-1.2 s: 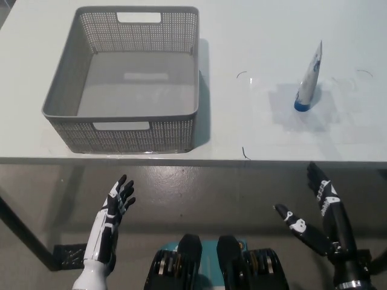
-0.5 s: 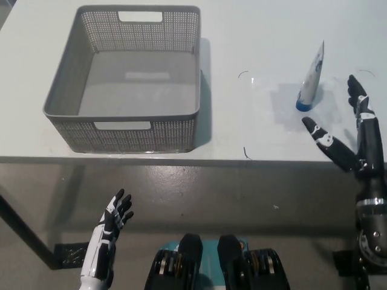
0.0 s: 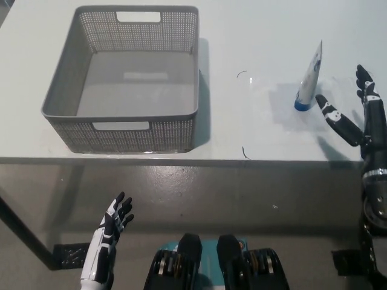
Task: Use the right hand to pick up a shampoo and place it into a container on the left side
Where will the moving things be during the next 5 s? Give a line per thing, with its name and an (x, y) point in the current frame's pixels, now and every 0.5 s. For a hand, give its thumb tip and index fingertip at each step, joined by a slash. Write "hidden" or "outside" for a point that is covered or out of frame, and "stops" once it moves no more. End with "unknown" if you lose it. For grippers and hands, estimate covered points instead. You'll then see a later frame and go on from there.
white shampoo tube with blue cap: (309, 82) (309, 82) (309, 82) (309, 82) (314, 84) (322, 89) (326, 72) (306, 26) (247, 6) (183, 18) (166, 51)
left robot hand: (133, 216)/(123, 193) (136, 215)/(126, 192) (139, 215)/(129, 192) (141, 215)/(132, 192) (142, 211)/(133, 188) (143, 207)/(134, 183) (144, 206)/(134, 183) (145, 208)/(134, 184) (151, 213)/(139, 186) (161, 214)/(150, 185) (171, 214)/(159, 183)
right robot hand: (317, 96)/(359, 66) (307, 91)/(345, 67) (296, 93)/(331, 73) (287, 87)/(323, 70) (294, 78)/(312, 65) (308, 73)/(308, 62) (312, 49)/(313, 36) (295, 11)/(296, 3) (235, 0)/(238, 0) (164, 2)/(168, 0) (144, 27)/(144, 10)

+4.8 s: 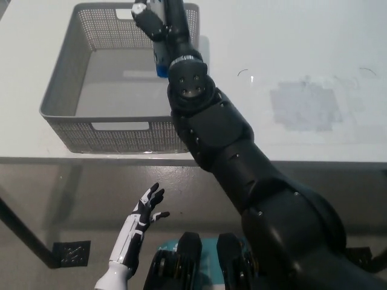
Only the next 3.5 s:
white shampoo tube with blue cap: (161, 34) (171, 67) (173, 84) (168, 99) (171, 103) stops
left robot hand: (169, 213)/(158, 184) (172, 214)/(161, 181) (174, 212)/(164, 179) (176, 212)/(167, 179) (176, 210)/(167, 180) (169, 206)/(164, 181) (160, 207)/(154, 184) (154, 211)/(149, 188)
right robot hand: (137, 5)/(140, 0) (151, 46)/(151, 24) (159, 43)/(169, 27) (165, 7)/(195, 5) (242, 0)/(279, 0) (290, 59)/(334, 33) (294, 224)/(331, 173) (277, 254)/(303, 213)

